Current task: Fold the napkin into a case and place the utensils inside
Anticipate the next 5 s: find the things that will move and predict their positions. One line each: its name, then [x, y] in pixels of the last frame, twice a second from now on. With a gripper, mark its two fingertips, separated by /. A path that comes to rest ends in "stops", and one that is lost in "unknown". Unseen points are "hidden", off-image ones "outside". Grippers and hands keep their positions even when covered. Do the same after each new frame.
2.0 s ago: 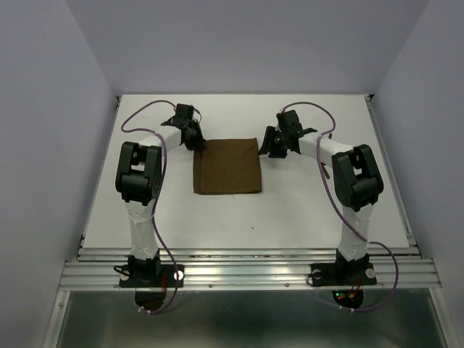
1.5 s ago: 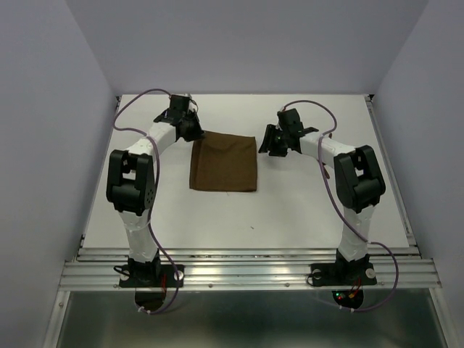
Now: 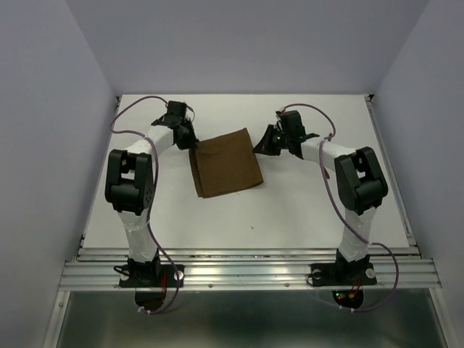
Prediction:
brown cloth napkin: [226, 164] [225, 165] [225, 165] [226, 165] [227, 165] [228, 166] [232, 174] [240, 183] stops
robot's left gripper: [196, 146]/[196, 146] [195, 147]/[197, 146] [190, 139]/[190, 139] [204, 153]/[204, 153] [203, 147]/[203, 147] [203, 147]/[203, 147] [206, 161]/[206, 161] [198, 150]/[200, 149] [152, 152]/[162, 145] [155, 162]/[166, 155] [158, 164]/[168, 157]
robot's right gripper: [252, 151]/[253, 151] [249, 156]/[258, 160] [249, 163]/[251, 164] [254, 180]/[254, 180] [255, 172]/[255, 172] [253, 169]/[253, 169] [265, 180]/[265, 180] [247, 169]/[259, 168] [205, 168]/[221, 162] [197, 170]/[213, 163] [206, 167]/[206, 167]

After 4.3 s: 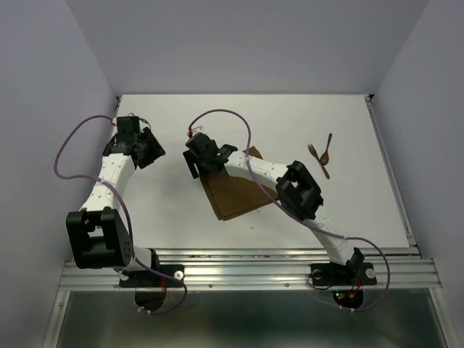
robot's left gripper: [153, 160]/[164, 153] [156, 164]/[167, 157] [168, 172]/[182, 162] [190, 174]/[204, 162] [199, 178]/[209, 165] [204, 178]/[210, 169] [209, 174]/[211, 172] [210, 176]/[210, 176] stops
robot's right gripper: [197, 170]/[213, 163] [204, 168]/[210, 165] [204, 173]/[204, 173] [205, 179]/[205, 179] [204, 179]/[204, 179] [203, 178]/[203, 178] [203, 179]/[203, 179] [209, 179]/[223, 175] [223, 217]/[236, 208] [226, 223]/[236, 214] [225, 224]/[236, 214]

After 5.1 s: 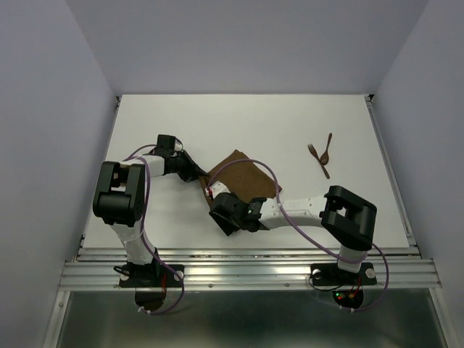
brown cloth napkin: [240, 189] [240, 189] [240, 189] [239, 190] [237, 188] [235, 184] [234, 180] [231, 182] [229, 187] stops
robot's left gripper: [208, 175]/[208, 175] [208, 175]/[208, 175] [207, 175]/[207, 175] [207, 175]/[207, 175] [206, 177]/[206, 177] [203, 172]/[203, 172] [203, 171]/[203, 171] [198, 175]/[198, 175] stops
robot's right gripper: [225, 224]/[236, 214] [224, 226]/[235, 216] [223, 228]/[235, 216] [224, 228]/[233, 219] [228, 223]/[228, 223] [231, 214]/[231, 214] [232, 210]/[232, 210] [229, 211]/[229, 211] [228, 203]/[239, 202] [201, 194]/[217, 183] [196, 189]/[213, 178]

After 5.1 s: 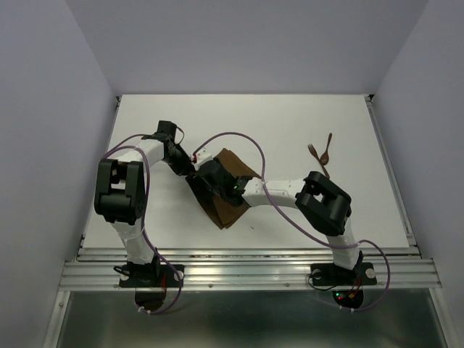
robot's left gripper: [196, 173]/[196, 173] [196, 173]/[196, 173] [196, 175]/[196, 175] [197, 175]/[197, 175] [192, 177]/[203, 167] [188, 175]/[199, 164] [185, 177]/[199, 163] [187, 167]/[187, 167] [194, 173]/[194, 173] [200, 171]/[200, 171] [203, 170]/[203, 170]
robot's right gripper: [195, 188]/[211, 176] [188, 184]/[205, 173] [191, 185]/[203, 177] [197, 182]/[197, 182] [198, 180]/[198, 180] [199, 175]/[199, 175] [198, 180]/[198, 180] [199, 182]/[199, 182] stops

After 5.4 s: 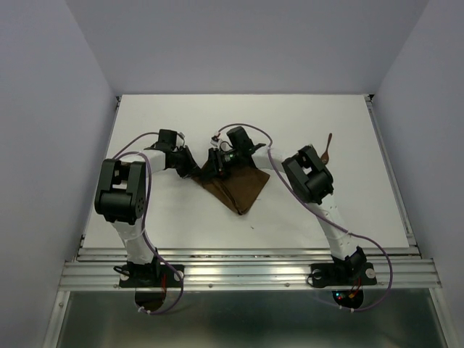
brown cloth napkin: [232, 179] [232, 179] [232, 179] [231, 180] [231, 180] [230, 178] [228, 175] [227, 172] stops
robot's left gripper: [203, 173]/[203, 173] [203, 173]/[203, 173] [203, 172]/[203, 172] [203, 171]/[203, 171] [203, 171]/[203, 171] [202, 170]/[202, 170] [200, 165]/[201, 164] [198, 161]/[200, 159] stops
robot's right gripper: [200, 181]/[206, 184] [205, 182]/[214, 184] [219, 195]/[229, 195] [229, 202]/[238, 202] [231, 204]/[239, 203] [235, 204]/[235, 204] [231, 196]/[231, 196] [228, 194]/[228, 194] [228, 189]/[228, 189] [231, 189]/[231, 189] [233, 189]/[233, 189]

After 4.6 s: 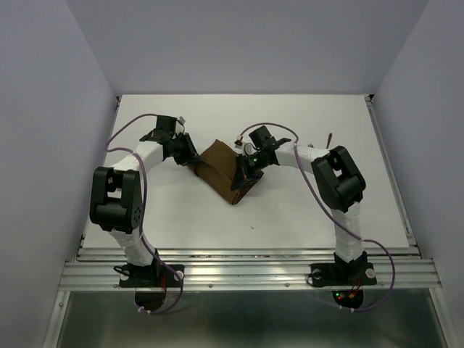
brown cloth napkin: [226, 171] [227, 170] [227, 169] [227, 168] [226, 168] [226, 168] [226, 168] [228, 168] [232, 165] [236, 165] [241, 165]
robot's left gripper: [200, 162]/[202, 160] [199, 161]/[202, 160] [199, 161]/[199, 161] [200, 157]/[207, 154] [200, 158]/[210, 153] [203, 159]/[213, 154] [206, 159]/[212, 156] [209, 158]/[209, 158] [211, 150]/[211, 150] [220, 150]/[220, 150] [227, 153]/[227, 153]

